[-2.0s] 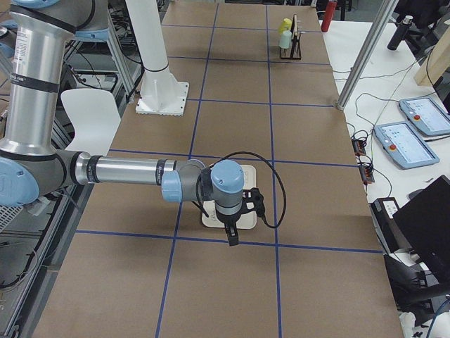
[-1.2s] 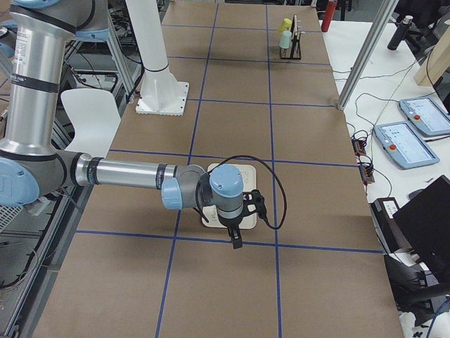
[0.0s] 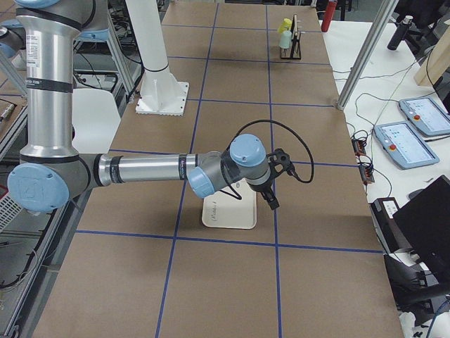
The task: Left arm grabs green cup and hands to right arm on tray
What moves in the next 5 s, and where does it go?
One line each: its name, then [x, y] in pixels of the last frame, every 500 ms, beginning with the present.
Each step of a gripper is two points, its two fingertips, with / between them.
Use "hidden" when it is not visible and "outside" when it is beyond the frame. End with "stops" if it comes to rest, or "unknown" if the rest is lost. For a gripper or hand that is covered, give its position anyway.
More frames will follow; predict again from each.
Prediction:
pale green cup: [285, 39] [285, 39] [285, 39] [285, 39] [285, 39] [285, 39] [286, 39] [286, 38] [287, 37] [289, 28] [289, 17]
robot's left gripper: outside [276, 1]/[270, 4] [280, 14]/[277, 20] [286, 24]/[284, 32] [288, 28]/[286, 36] [287, 31]/[284, 39] [286, 32]/[284, 40] [286, 35]/[285, 40] [288, 32]/[286, 38] [289, 22]/[288, 28] [287, 8]/[286, 13]
robot's right gripper: [259, 185]/[272, 206] [262, 178]/[275, 198] [261, 178]/[275, 198] [260, 178]/[274, 198] [260, 179]/[273, 198] [260, 179]/[273, 198] [260, 178]/[273, 198] [260, 178]/[273, 198] [261, 177]/[274, 197] [261, 176]/[275, 195] [264, 172]/[277, 191]

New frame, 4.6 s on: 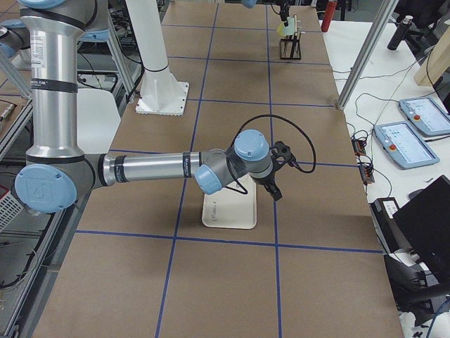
pale green cup: [289, 27] [289, 16] [286, 17] [282, 25] [274, 30] [260, 26] [247, 23] [241, 23] stops
robot's left gripper: [289, 21]/[287, 26] [288, 7]/[287, 13] [286, 15]/[286, 19] [282, 25]/[283, 26] [273, 32]/[273, 29] [263, 26]/[262, 20] [244, 26]/[242, 19] [239, 27]/[237, 19] stops
robot's right gripper: [261, 176]/[275, 195] [264, 170]/[277, 190] [270, 148]/[279, 169] [280, 113]/[285, 135] [278, 83]/[281, 105] [257, 58]/[263, 78] [245, 35]/[252, 53] [241, 22]/[246, 39] [236, 24]/[241, 41] [230, 22]/[235, 40] [229, 16]/[234, 34]

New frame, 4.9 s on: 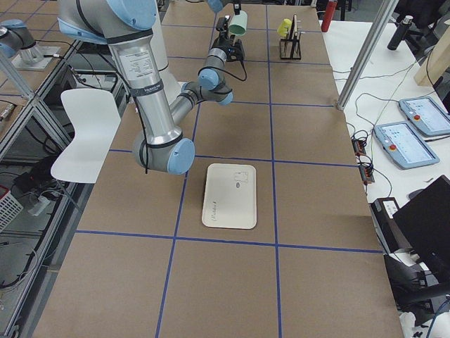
pale green cup: [238, 23] [238, 23] [237, 22] [237, 22] [238, 22] [242, 27] [248, 35] [262, 57] [277, 79] [288, 104] [284, 134]
robot's left gripper: [239, 26]/[237, 17] [238, 26]/[237, 17] [237, 25]/[236, 16] [236, 26]/[234, 17] [235, 25]/[234, 16] [238, 25]/[236, 12] [245, 21]/[243, 8] [248, 24]/[246, 13] [256, 33]/[255, 26] [260, 38]/[258, 40] [261, 29]/[257, 34]
robot's right gripper: [229, 18]/[234, 35] [230, 14]/[234, 31] [232, 12]/[236, 29] [235, 11]/[238, 25] [238, 15]/[239, 20] [238, 18]/[238, 19] [248, 30]/[248, 31] [266, 49]/[266, 50] [283, 73]/[283, 74] [290, 98]/[290, 99] [285, 128]/[285, 129]

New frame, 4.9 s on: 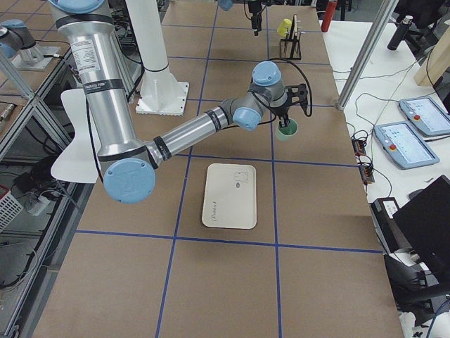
pale green cup: [286, 130] [278, 148] [271, 162] [268, 165] [254, 173] [241, 181] [235, 188] [232, 191] hidden hidden hidden
robot's left gripper: [261, 32]/[257, 36] [260, 18]/[256, 24] [258, 0]/[255, 8] outside outside stops
robot's right gripper: [287, 122]/[287, 123] [278, 144]/[278, 145] [271, 153]/[271, 154] [269, 156]/[269, 157] [259, 166]/[260, 167] [240, 176]/[240, 176] [234, 181]/[235, 184] [235, 170]/[236, 183] [241, 165]/[246, 183] [248, 170]/[256, 189] [238, 198]/[247, 219]

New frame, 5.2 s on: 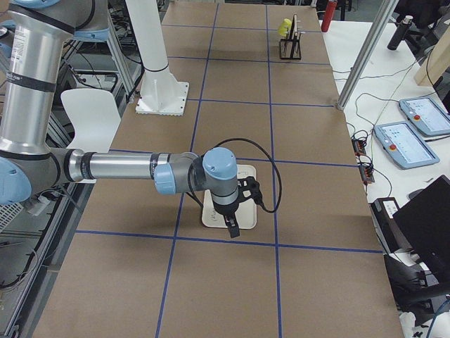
robot's right gripper: [226, 212]/[234, 234] [212, 235]/[219, 258] [217, 223]/[225, 246] [221, 211]/[228, 234] [223, 209]/[229, 233] stops

